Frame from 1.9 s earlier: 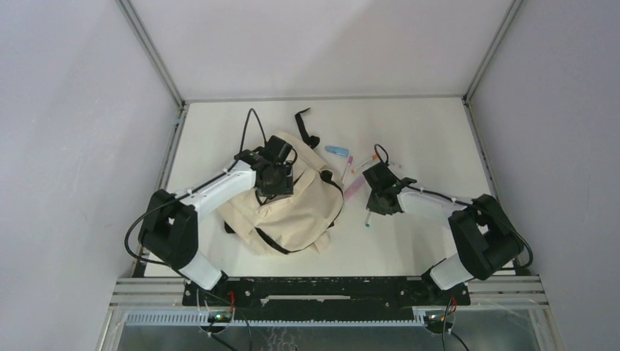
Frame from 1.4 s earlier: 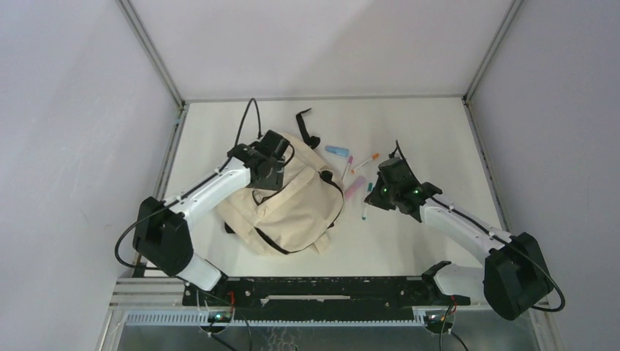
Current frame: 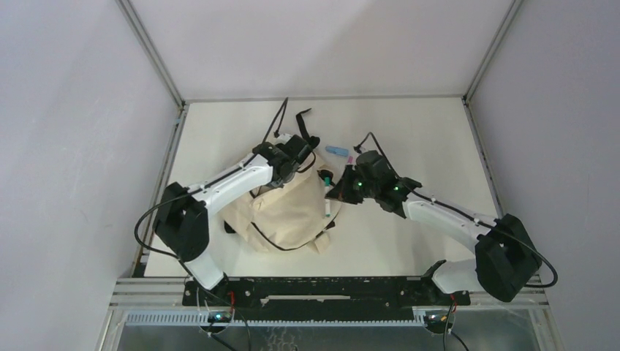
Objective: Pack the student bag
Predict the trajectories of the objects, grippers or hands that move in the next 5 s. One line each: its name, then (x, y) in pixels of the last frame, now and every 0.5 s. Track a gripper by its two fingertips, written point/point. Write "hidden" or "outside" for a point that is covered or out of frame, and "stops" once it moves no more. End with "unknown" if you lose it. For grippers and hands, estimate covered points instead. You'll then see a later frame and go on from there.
white marker with teal cap: (327, 197) (292, 195) (278, 189) (276, 180) hidden hidden hidden hidden hidden hidden hidden
pink highlighter: hidden (355, 187) (355, 187) (355, 187) (355, 187) (354, 188) (355, 191) (357, 198) (307, 185) (274, 199) hidden
robot's right gripper: (328, 197)/(328, 197) (292, 195)/(292, 195) (279, 186)/(279, 186) (277, 164)/(280, 167) (276, 171)/(282, 174) (347, 166)/(358, 173) (352, 183)/(363, 189) (364, 193)/(364, 193) (314, 166)/(314, 166) (274, 191)/(274, 191) (259, 163)/(268, 169)

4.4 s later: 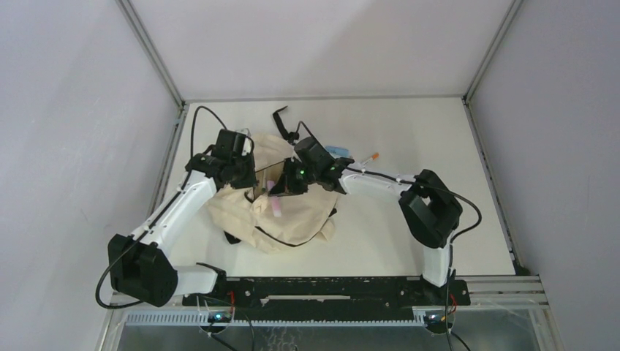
white marker with orange cap: (365, 163) (365, 163) hidden (365, 163) (365, 163) (366, 164) (365, 168) (331, 162) (283, 173) (266, 178) hidden
robot's right gripper: (275, 192)/(275, 192) (261, 162)/(269, 167) (281, 184)/(285, 186) (361, 164)/(371, 170) (365, 159)/(375, 166) (365, 159)/(372, 165) (379, 174)/(379, 174) (324, 161)/(324, 161) (271, 175)/(271, 175) (267, 175)/(267, 175) (278, 187)/(278, 187)

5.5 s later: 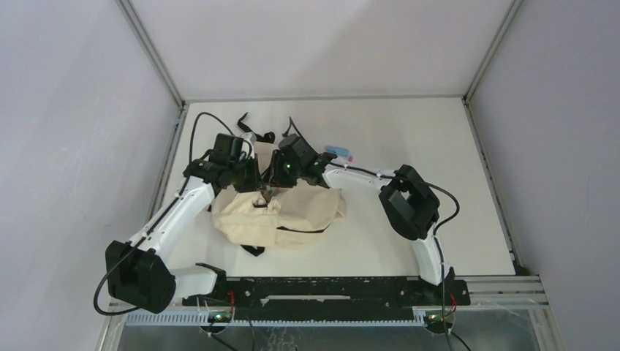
beige backpack: (278, 197) (278, 197) (278, 197) (278, 197) (278, 197) (278, 197) (278, 197) (273, 198) (267, 199) (261, 201) (268, 201)
white marker with pink cap: (346, 171) (346, 171) (345, 171) (346, 174) (318, 168) (289, 174) (270, 178) (263, 182) (256, 183) (249, 183) (255, 185)
robot's left gripper: (265, 188)/(265, 188) (262, 187)/(262, 187) (260, 187)/(260, 187) (259, 186)/(259, 186) (259, 186)/(259, 186) (260, 186)/(260, 186) (262, 188)/(262, 188) (262, 188)/(262, 188) (244, 189)/(244, 189) (237, 187)/(237, 187) (250, 188)/(250, 188)
robot's right gripper: (263, 183)/(271, 185) (311, 165)/(320, 168) (343, 166)/(352, 170) (353, 174)/(353, 174) (333, 162)/(333, 162) (276, 189)/(276, 189) (262, 173)/(273, 176) (308, 168)/(316, 170) (334, 144)/(354, 142) (329, 150)/(347, 142) (344, 158)/(348, 156)

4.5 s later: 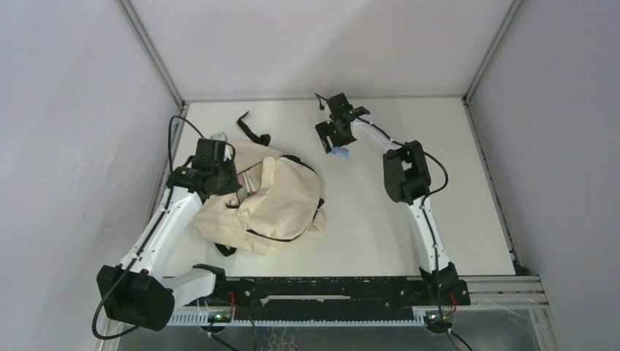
beige backpack: (261, 201) (269, 201) (282, 200) (282, 200) (282, 200) (282, 200) (283, 200) (283, 200) (283, 200) (279, 198) (290, 189)
white marker with pink cap: (248, 183) (255, 186) (270, 188) (273, 188) (273, 188) (273, 188) hidden hidden hidden hidden hidden
blue highlighter: (337, 151) (342, 154) (347, 170) (321, 172) (303, 174) (294, 174) (281, 179) (272, 187) (271, 186) (267, 182) (282, 172)
robot's left gripper: (237, 187)/(237, 187) (251, 189)/(251, 189) (274, 191)/(274, 191) (274, 190)/(274, 190) (273, 189)/(273, 189) (273, 189)/(273, 189) (271, 188)/(271, 188) (270, 188)/(270, 188) (269, 188)/(269, 188) (265, 186)/(265, 186) (276, 175)/(276, 175)
robot's right gripper: (330, 151)/(347, 143) (345, 158)/(348, 158) (353, 179)/(353, 179) (318, 178)/(318, 178) (311, 178)/(311, 178) (295, 175)/(295, 175) (283, 183)/(283, 183) (270, 183)/(283, 180) (343, 170)/(360, 173) (338, 187)/(342, 187) (347, 202)/(347, 202)

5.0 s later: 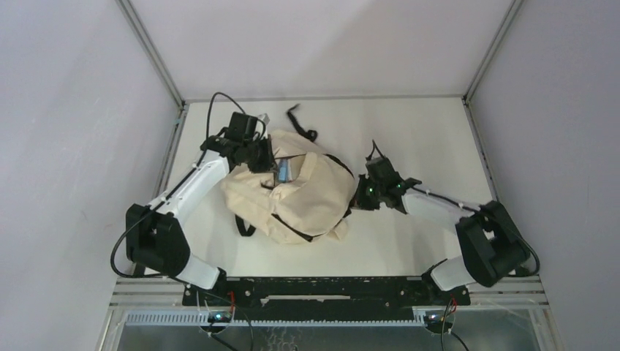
beige backpack: (291, 188) (308, 183) (310, 183) (311, 183) (310, 183) (310, 182) (311, 183) (311, 183) (311, 183) (310, 182) (317, 178)
blue highlighter: (284, 171) (312, 172) (313, 173) hidden hidden hidden hidden hidden hidden hidden hidden
robot's left gripper: (279, 170)/(279, 170) (293, 147)/(309, 146) (242, 170)/(261, 165) (239, 190)/(261, 182) (251, 199)/(266, 193) (243, 202)/(258, 196) (265, 193)/(282, 192) (287, 203)/(305, 206) (289, 202)/(305, 205) (291, 206)/(302, 207) (286, 192)/(297, 192)
robot's right gripper: (349, 206)/(349, 206) (348, 220)/(363, 221) (307, 236)/(325, 219) (316, 222)/(316, 222) (313, 188)/(313, 188) (279, 196)/(291, 186) (363, 157)/(371, 158) (356, 182)/(360, 182) (359, 177)/(364, 178) (359, 177)/(359, 177) (369, 191)/(369, 191)

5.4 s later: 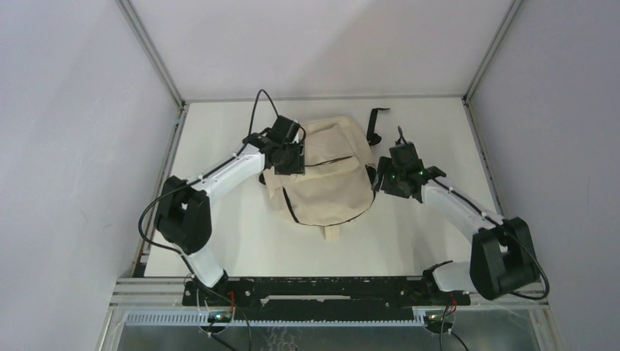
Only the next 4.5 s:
beige backpack: (323, 174) (324, 174) (327, 178) (340, 177) (340, 177) (340, 177) (337, 173) (336, 167) stops
robot's left gripper: (291, 173)/(304, 173) (285, 197)/(300, 197) (293, 214)/(303, 213) (299, 162)/(302, 162) (270, 167)/(280, 164) (245, 189)/(256, 185) (287, 201)/(297, 201) (308, 205)/(320, 206) (324, 207)/(332, 207) (305, 204)/(318, 202)
robot's right gripper: (373, 188)/(390, 192) (378, 177)/(378, 177) (377, 192)/(377, 192) (349, 223)/(359, 224) (317, 226)/(333, 212) (326, 208)/(326, 208) (327, 161)/(327, 161) (321, 158)/(335, 159) (357, 202)/(365, 206) (317, 201)/(327, 202)

